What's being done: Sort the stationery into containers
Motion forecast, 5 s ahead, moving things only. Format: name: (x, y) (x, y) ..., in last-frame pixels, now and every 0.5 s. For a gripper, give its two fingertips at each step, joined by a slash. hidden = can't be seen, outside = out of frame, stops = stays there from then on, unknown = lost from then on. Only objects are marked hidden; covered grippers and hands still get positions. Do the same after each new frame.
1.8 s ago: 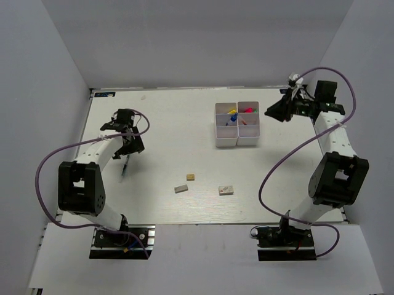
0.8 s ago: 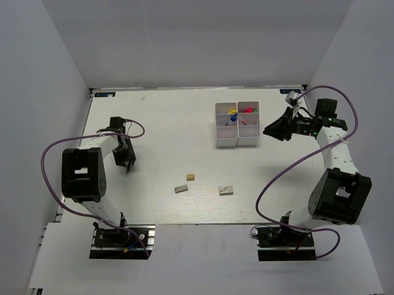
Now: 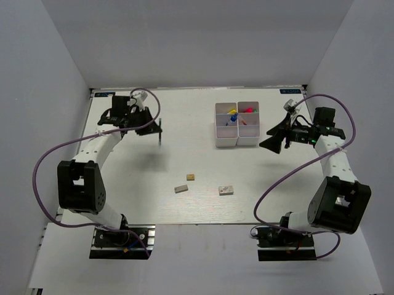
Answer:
green pen: (160, 132) (207, 104) (239, 104) (250, 104) (251, 106) hidden (243, 120) stops
white printed eraser: (226, 191) (226, 191) (226, 191) (226, 191) (226, 191) (226, 191) (226, 191) (226, 191) (226, 191) (228, 185) (230, 178)
robot's left gripper: (161, 130)/(162, 130) (209, 99)/(210, 99) (242, 98)/(242, 99) (251, 98)/(251, 98) (252, 101)/(254, 102) (251, 102)/(256, 105) (232, 97)/(245, 104) (177, 146)/(195, 148) (157, 176)/(175, 172) (156, 184)/(175, 180) (157, 184)/(176, 181)
robot's right gripper: (259, 143)/(266, 133) (266, 139)/(270, 135) (268, 143)/(268, 143) (270, 143)/(270, 143) (269, 147)/(269, 147) (268, 147)/(268, 147) (256, 169)/(260, 158) (239, 190)/(238, 176) (231, 193)/(228, 178) (227, 194)/(225, 180) (226, 192)/(226, 186)

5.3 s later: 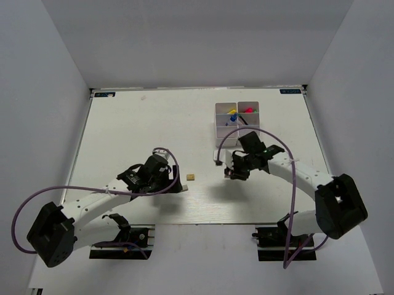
white printed eraser: (231, 174) (247, 145) (250, 133) (248, 133) (249, 135) stops
robot's left gripper: (163, 188)/(181, 188) (169, 187)/(187, 189) (171, 188)/(188, 190) (171, 188)/(188, 190) (172, 189)/(188, 191) (176, 180)/(190, 185) (176, 187)/(186, 193) (179, 189)/(183, 191) (199, 172)/(202, 174) (229, 138)/(232, 140) (225, 131)/(227, 133)
robot's right gripper: (231, 178)/(231, 172) (250, 145)/(252, 140) (252, 136)/(254, 130) (250, 134)/(253, 127) (249, 133)/(252, 126) (247, 147)/(248, 145) (247, 149)/(248, 148) (246, 152)/(248, 149) (251, 149)/(258, 142) (255, 153)/(255, 153) (255, 155)/(255, 155)

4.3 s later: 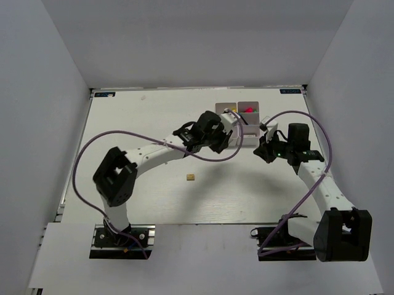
small yellow eraser: (190, 177) (190, 177) (190, 177) (190, 177) (190, 177) (190, 177) hidden hidden (191, 176) (198, 159) hidden
robot's left gripper: (224, 143)/(227, 145) (225, 134)/(228, 136) (226, 128)/(229, 130) (223, 125)/(231, 131) (190, 115)/(211, 122) (150, 171)/(170, 168) (142, 180)/(161, 174) (141, 181)/(161, 176) (142, 182)/(162, 177) (146, 183)/(165, 177) (149, 181)/(168, 176)
robot's right gripper: (254, 151)/(254, 151) (255, 155)/(255, 155) (254, 157)/(255, 156) (252, 159)/(256, 154) (240, 178)/(242, 162) (209, 177)/(208, 163) (193, 186)/(191, 172) (190, 184)/(189, 171) (192, 177)/(192, 175) (211, 149)/(212, 147) (231, 134)/(232, 131)

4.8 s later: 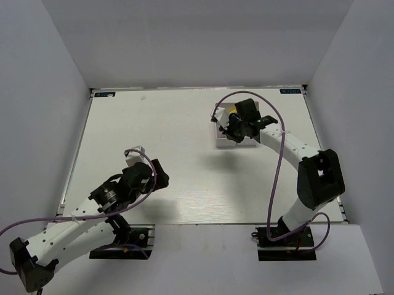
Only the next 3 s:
robot's left gripper: (149, 181)/(168, 176) (151, 181)/(170, 176) (152, 180)/(171, 176) (155, 179)/(174, 176) (155, 179)/(174, 176) (159, 179)/(177, 177) (162, 176)/(181, 176)
robot's right gripper: (228, 137)/(229, 135) (230, 133)/(231, 130) (226, 138)/(233, 125) (226, 137)/(233, 123) (225, 138)/(232, 126) (232, 128)/(246, 116) (247, 133)/(265, 124)

